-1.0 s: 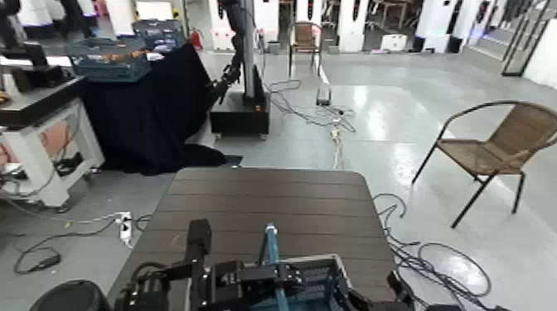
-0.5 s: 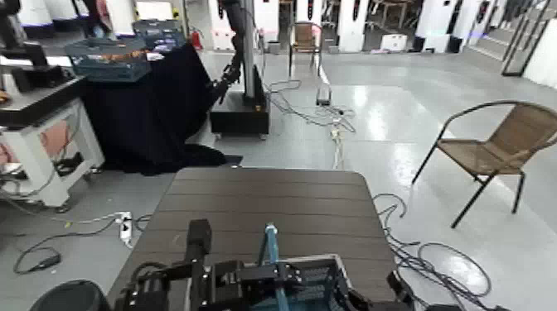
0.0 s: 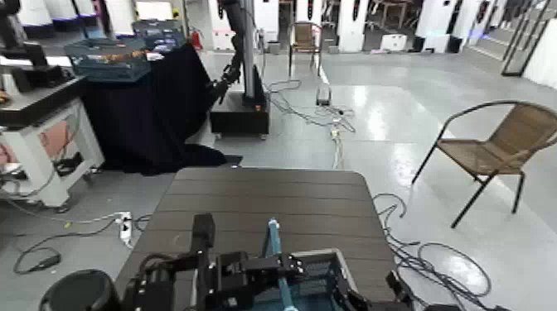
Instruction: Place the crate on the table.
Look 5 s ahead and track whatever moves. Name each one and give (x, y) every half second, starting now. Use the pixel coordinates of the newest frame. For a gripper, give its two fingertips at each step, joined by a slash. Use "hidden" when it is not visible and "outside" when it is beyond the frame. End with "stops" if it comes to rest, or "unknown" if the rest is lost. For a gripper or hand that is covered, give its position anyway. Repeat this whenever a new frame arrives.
blue plastic crate with handle: (277, 301) (271, 280) (269, 262) (272, 258) stops
robot's left gripper: (302, 269)/(302, 268) (295, 240)/(295, 239) (291, 220)/(292, 219) (292, 217)/(293, 216) (291, 213)/(291, 212) (290, 214)/(291, 212) (285, 217)/(288, 202) (267, 211)/(274, 193) (232, 201)/(249, 190) (197, 203)/(225, 199) (168, 229)/(206, 229)

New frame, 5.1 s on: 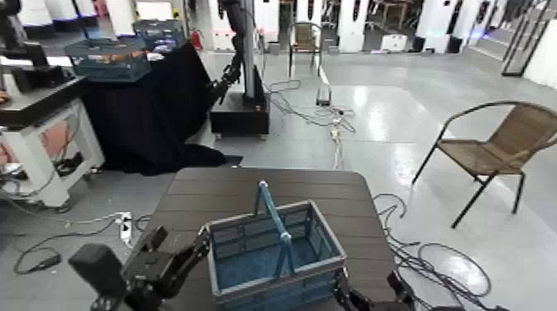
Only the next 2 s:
robot's left gripper: (163, 234)/(203, 234) (138, 261)/(187, 258) (138, 271)/(190, 268) (144, 267)/(194, 265) (142, 265)/(193, 264)

